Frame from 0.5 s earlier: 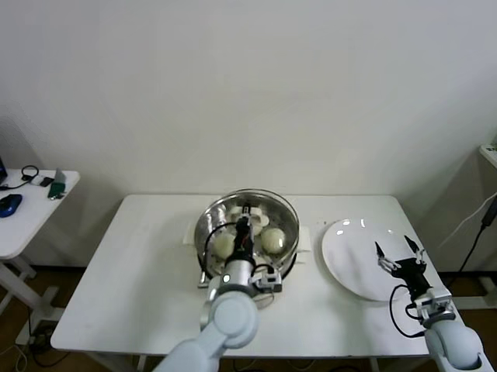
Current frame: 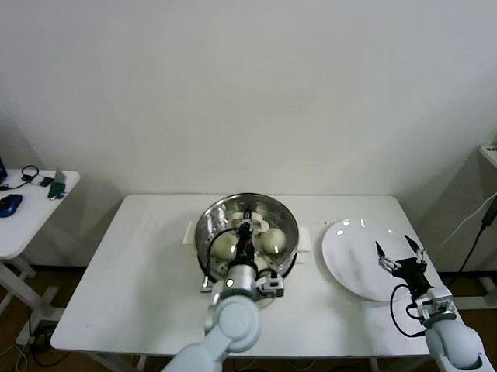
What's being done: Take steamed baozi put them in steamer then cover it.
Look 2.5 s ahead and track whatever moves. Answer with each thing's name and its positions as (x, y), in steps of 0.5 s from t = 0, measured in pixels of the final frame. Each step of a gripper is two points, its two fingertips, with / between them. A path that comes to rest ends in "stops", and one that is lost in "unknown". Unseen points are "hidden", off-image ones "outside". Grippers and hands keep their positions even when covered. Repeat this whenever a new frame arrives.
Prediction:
robot's left gripper: (249, 207)/(249, 209) (249, 207)/(249, 209) (248, 208)/(248, 210) (249, 204)/(250, 213) (242, 202)/(246, 224) (196, 198)/(210, 220)

